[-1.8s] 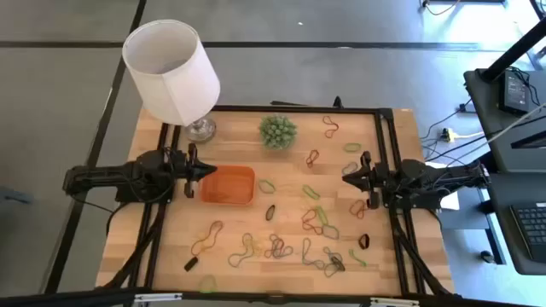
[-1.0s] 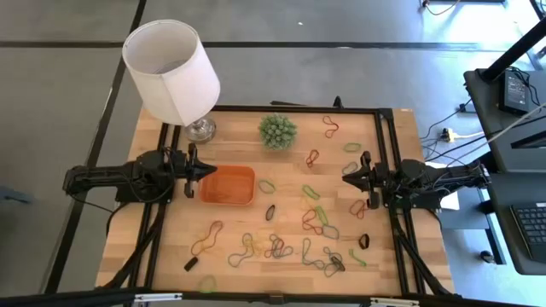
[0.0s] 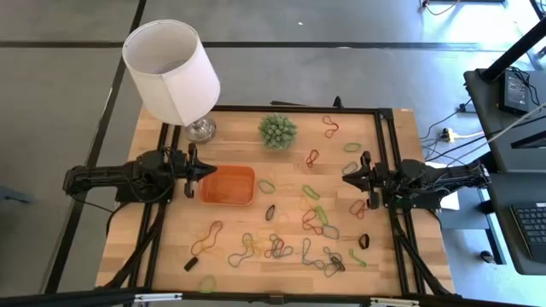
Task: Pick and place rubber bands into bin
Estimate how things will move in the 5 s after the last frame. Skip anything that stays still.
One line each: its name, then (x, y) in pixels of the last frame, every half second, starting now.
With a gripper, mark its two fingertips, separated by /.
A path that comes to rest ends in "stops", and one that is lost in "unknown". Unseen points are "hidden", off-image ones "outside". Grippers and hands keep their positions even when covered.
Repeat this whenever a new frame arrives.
robot's right gripper: (343, 180)/(342, 178) (343, 181)/(343, 181) (346, 170)/(346, 170) (339, 148)/(339, 148) (319, 134)/(319, 134) (317, 155)/(317, 155) (319, 165)/(321, 163) (315, 182)/(320, 177) (312, 193)/(317, 188) (316, 191)/(316, 191) (315, 171)/(315, 171)

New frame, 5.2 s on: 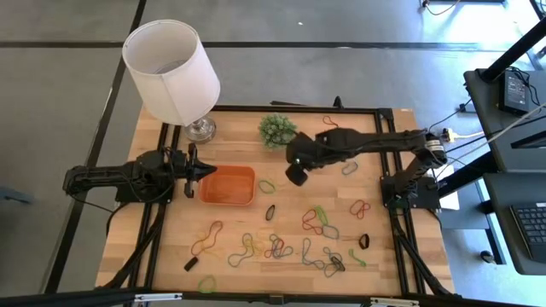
robot's right gripper: (300, 159)/(300, 159) (250, 162)/(250, 162) (239, 181)/(239, 181) (239, 185)/(240, 183) (238, 186)/(241, 182) (236, 189)/(237, 184) (235, 192)/(236, 188) (234, 188)/(234, 188) (233, 192)/(235, 184) (232, 183)/(234, 176) (256, 179)/(256, 179)

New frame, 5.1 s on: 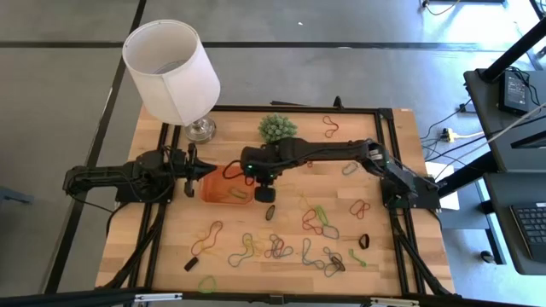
robot's left gripper: (217, 168)/(217, 168) (218, 165)/(218, 165) (230, 181)/(230, 181) (212, 220)/(213, 220) (206, 229)/(212, 233) (210, 230)/(216, 235) (206, 234)/(210, 238) (207, 238)/(208, 238) (204, 240)/(204, 240) (211, 217)/(211, 217) (222, 163)/(222, 164)
robot's right gripper: (260, 180)/(260, 179) (297, 189)/(297, 189) (328, 191)/(328, 191) (332, 191)/(332, 191) (330, 191)/(330, 191) (329, 191)/(329, 191) (329, 191)/(329, 191) (329, 191)/(329, 191) (328, 191)/(328, 191) (325, 191)/(325, 191) (324, 187)/(324, 187)

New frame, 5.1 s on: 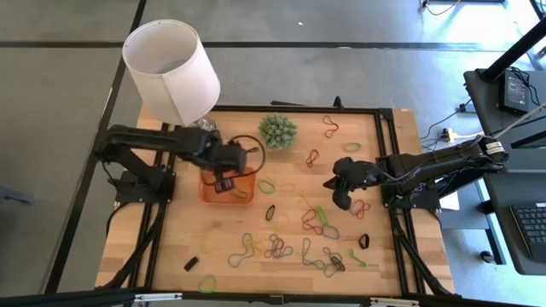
yellow rubber band: (306, 202) (306, 202) (306, 202) (306, 202) (306, 202) (306, 202) (306, 202) (306, 202) (306, 202) (305, 198) (303, 190)
robot's left gripper: (227, 165)/(227, 165) (232, 182)/(232, 182) (234, 188)/(234, 188) (233, 187)/(233, 188) (232, 180)/(232, 186) (231, 178)/(231, 179) (226, 185)/(226, 185) (213, 179)/(213, 179) (216, 168)/(216, 168) (220, 169)/(220, 169) (230, 167)/(230, 169)
robot's right gripper: (323, 186)/(324, 185) (323, 181)/(323, 181) (323, 179)/(323, 179) (323, 179)/(323, 179) (323, 180)/(323, 179) (323, 180)/(323, 179) (320, 181)/(320, 180) (311, 187)/(311, 187) (308, 197)/(311, 195) (305, 200)/(309, 198) (305, 194)/(306, 194)

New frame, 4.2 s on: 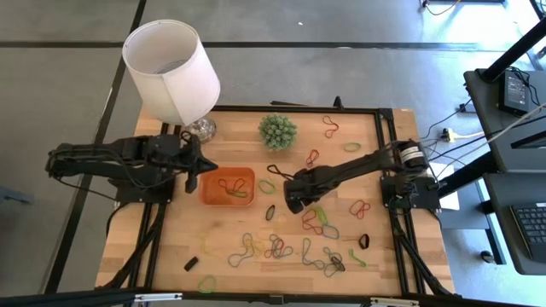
yellow rubber band: (306, 202) (304, 195) (303, 187) (300, 181) (292, 179) (290, 178) (278, 176) hidden hidden hidden (228, 192)
robot's left gripper: (218, 167)/(218, 167) (221, 169)/(221, 169) (240, 166)/(240, 171) (277, 161)/(277, 175) (293, 171)/(292, 184) (291, 178)/(291, 178) (281, 175)/(281, 175) (242, 172)/(242, 172) (223, 182)/(223, 182) (224, 181)/(225, 187) (231, 180)/(232, 186)
robot's right gripper: (306, 199)/(310, 197) (306, 199)/(307, 199) (309, 186)/(309, 186) (298, 177)/(298, 177) (291, 174)/(291, 174) (291, 173)/(291, 173) (291, 178)/(294, 171) (294, 180)/(298, 172) (294, 180)/(298, 172) (294, 177)/(298, 169) (322, 187)/(327, 184)

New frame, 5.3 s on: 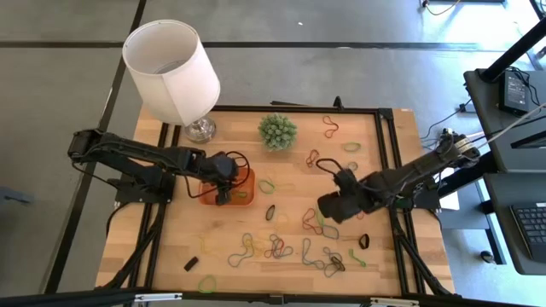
thick black rubber band: (364, 241) hidden hidden hidden hidden (247, 165) hidden hidden hidden hidden hidden
robot's left gripper: (238, 182)/(239, 186) (252, 185)/(252, 185) (254, 180)/(254, 180) (245, 178)/(245, 178) (228, 180)/(228, 180) (217, 174)/(217, 174) (217, 174)/(217, 174) (217, 173)/(217, 173) (217, 173)/(217, 173) (222, 179)/(222, 179) (234, 196)/(234, 196)
robot's right gripper: (333, 202)/(339, 200) (352, 230)/(359, 229) (355, 245)/(361, 244) (351, 232)/(351, 232) (306, 197)/(306, 197) (248, 173)/(248, 173) (234, 186)/(234, 186) (238, 191)/(241, 187) (237, 187)/(239, 182) (258, 182)/(258, 181) (306, 194)/(306, 194)

